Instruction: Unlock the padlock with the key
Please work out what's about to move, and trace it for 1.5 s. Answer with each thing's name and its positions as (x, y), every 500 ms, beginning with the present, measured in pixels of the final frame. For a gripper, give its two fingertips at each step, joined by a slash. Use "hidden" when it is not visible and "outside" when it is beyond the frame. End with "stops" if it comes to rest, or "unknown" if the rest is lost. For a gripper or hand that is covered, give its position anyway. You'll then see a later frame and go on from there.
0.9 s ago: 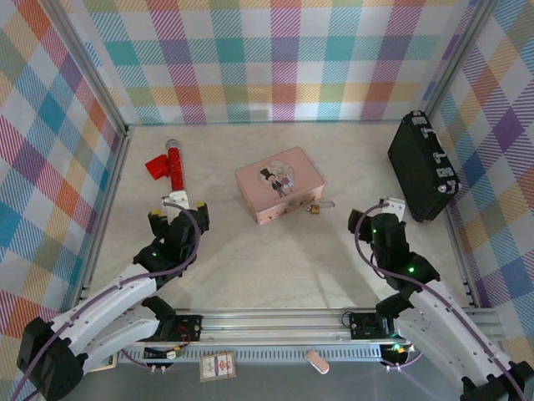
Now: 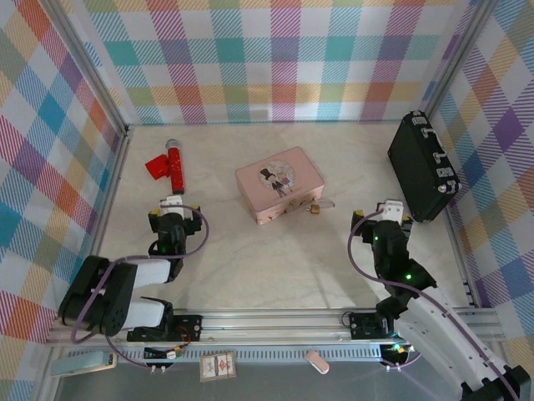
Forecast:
robot's left gripper: (160, 210)/(190, 206) (167, 195)/(196, 192) stops
robot's right gripper: (362, 212)/(395, 215) (354, 207)/(386, 207) (358, 199)/(388, 200) (357, 190)/(385, 192)

